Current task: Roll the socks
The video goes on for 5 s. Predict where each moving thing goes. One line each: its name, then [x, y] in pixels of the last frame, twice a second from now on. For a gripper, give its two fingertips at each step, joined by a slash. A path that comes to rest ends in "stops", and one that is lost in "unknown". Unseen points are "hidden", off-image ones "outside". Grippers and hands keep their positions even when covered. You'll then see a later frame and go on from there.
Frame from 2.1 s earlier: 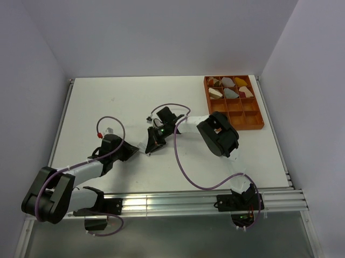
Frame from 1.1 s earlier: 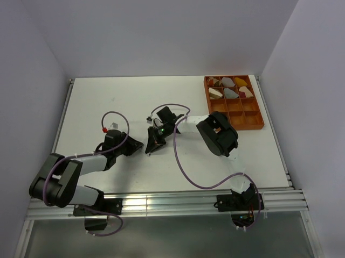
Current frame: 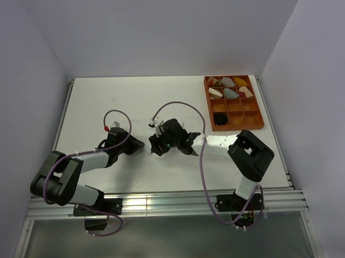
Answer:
white sock with black stripes: [161, 134] [160, 133] [159, 132] [158, 131] [158, 129] stops
robot's right gripper: [152, 150]/[158, 144] [143, 153]/[147, 146] [146, 154]/[149, 147] [148, 148]/[152, 143] [149, 145]/[150, 144] [154, 143]/[154, 143] [154, 143]/[158, 140] [148, 147]/[151, 141] [151, 148]/[153, 141] [149, 145]/[152, 139] [148, 144]/[148, 144]

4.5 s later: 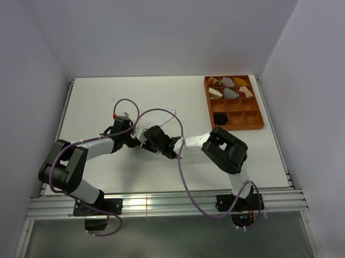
white sock with black stripes: [156, 126] [157, 128] [158, 131] [163, 133] [164, 134] [164, 134] [164, 134] [163, 133] stops
robot's left gripper: [144, 141]/[145, 140] [141, 140]/[143, 139] [126, 132]/[130, 129] [133, 149]/[137, 145] [137, 154]/[141, 149] [137, 150]/[141, 145] [140, 149]/[141, 148] [142, 146]/[143, 145] stops
robot's right gripper: [148, 145]/[151, 138] [148, 145]/[148, 145] [145, 149]/[145, 149] [144, 152]/[144, 152] [145, 152]/[145, 152] [145, 152]/[145, 152] [145, 152]/[145, 152] [149, 144]/[154, 143] [151, 154]/[156, 148] [147, 154]/[151, 148] [146, 152]/[149, 147]

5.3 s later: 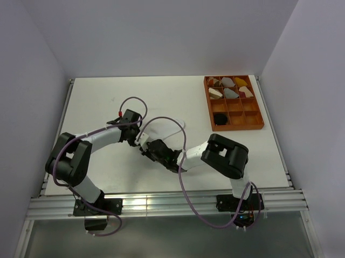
white sock with black stripes: [161, 132] [161, 132] [163, 132] [167, 133] stops
robot's left gripper: [143, 144]/[144, 143] [142, 142]/[143, 142] [138, 139]/[142, 136] [137, 144]/[142, 140] [144, 143]/[149, 138] [142, 146]/[147, 142] [144, 146]/[148, 141] [148, 143]/[149, 141] [148, 139]/[149, 139] stops
robot's right gripper: [147, 149]/[148, 147] [146, 147]/[146, 146] [148, 146]/[149, 145] [152, 146]/[152, 146] [153, 146]/[153, 146] [153, 146]/[153, 146] [153, 146]/[153, 146] [153, 146]/[154, 146] [159, 140]/[163, 139] [155, 145]/[162, 141] [164, 139]/[172, 136]

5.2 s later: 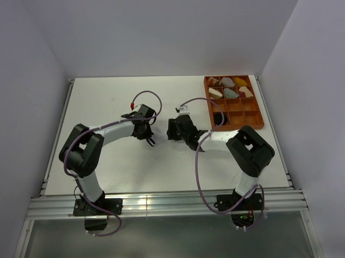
robot's left gripper: [147, 137]/[148, 137] [144, 140]/[145, 140] [144, 140]/[145, 140] [144, 140]/[145, 140] [144, 140]/[145, 140] [144, 140]/[145, 140] [142, 139]/[146, 138] [139, 136]/[145, 130] [147, 136]/[153, 131] [149, 139]/[155, 133] [153, 136]/[153, 136]
robot's right gripper: [168, 132]/[176, 132] [167, 124]/[175, 124] [169, 127]/[177, 127] [153, 143]/[162, 137] [144, 149]/[153, 141] [146, 149]/[150, 145] [148, 147]/[150, 145] [155, 143]/[157, 143] stops

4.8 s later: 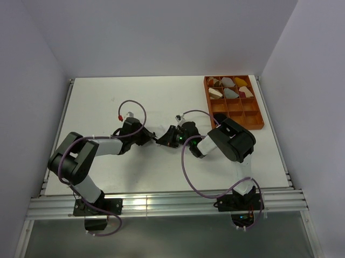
robot's right gripper: [157, 142]/[158, 142] [159, 140]/[164, 140] [154, 143]/[162, 139] [151, 143]/[159, 137] [151, 143]/[156, 140] [154, 141]/[154, 141] [156, 140]/[156, 140] [156, 142]/[156, 142] [155, 142]/[156, 142] [155, 143]/[156, 143] [168, 129]/[173, 129]

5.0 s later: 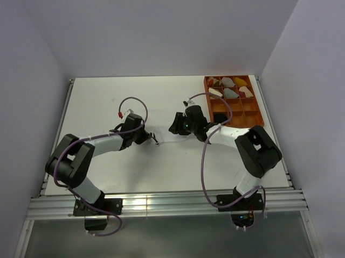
robot's right gripper: [169, 129]/[175, 130] [174, 131]/[180, 132] [173, 130]/[178, 131] [175, 135]/[181, 136] [151, 143]/[160, 139] [148, 141]/[156, 138] [154, 143]/[161, 141] [150, 137]/[157, 136] [154, 138]/[155, 137] [159, 137]/[159, 137] [160, 137]/[160, 137]

